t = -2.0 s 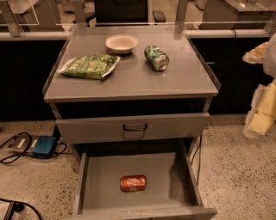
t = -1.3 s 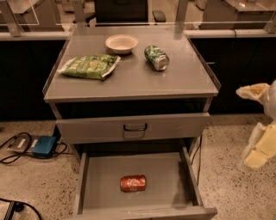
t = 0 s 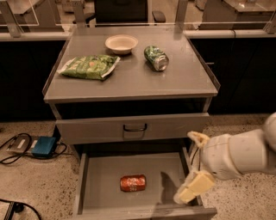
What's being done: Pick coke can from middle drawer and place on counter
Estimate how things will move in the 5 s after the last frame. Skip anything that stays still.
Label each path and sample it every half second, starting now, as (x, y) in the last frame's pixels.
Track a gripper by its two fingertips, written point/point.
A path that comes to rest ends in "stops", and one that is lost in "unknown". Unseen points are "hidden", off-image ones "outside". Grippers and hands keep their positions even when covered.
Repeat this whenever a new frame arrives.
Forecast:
robot gripper with yellow fingers: (188, 134)/(177, 200) (178, 144)/(163, 197) (171, 151)/(155, 198) (166, 156)/(148, 200) (159, 161)/(140, 202) (153, 163)/(135, 202) (151, 162)/(134, 202) (149, 161)/(133, 202) (144, 162)/(130, 203) (138, 165)/(127, 201) (134, 169)/(126, 195)

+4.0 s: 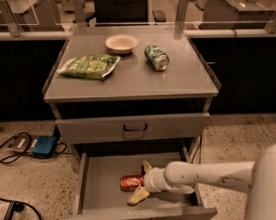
red coke can: (133, 183) (133, 183) (132, 183) (130, 183) (130, 183) (130, 183) (135, 184) (143, 184) (148, 181) (153, 177) (157, 173)
robot gripper with yellow fingers: (144, 162)/(130, 203) (138, 165)/(127, 201) (134, 169)/(126, 195) (132, 173)/(126, 189) (132, 173)/(126, 189) (131, 173)/(126, 190) (136, 173)/(131, 193) (143, 173)/(138, 195) (148, 169)/(143, 192) (152, 166)/(147, 188) (155, 162)/(151, 184)

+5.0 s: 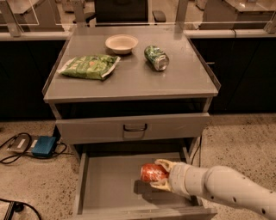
red coke can: (157, 173) (164, 154) (172, 134) (179, 118) (185, 107) (190, 91) (191, 67) (190, 48) (188, 50) (186, 56) (185, 63)
robot gripper with yellow fingers: (155, 162)/(151, 184) (163, 142)/(158, 164) (170, 122)/(165, 144) (177, 104)/(172, 127) (182, 93)/(178, 117) (187, 77)/(182, 102) (187, 53)/(184, 77) (186, 35)/(184, 58) (184, 37)/(181, 58) (183, 43)/(180, 64) (183, 50)/(179, 70)

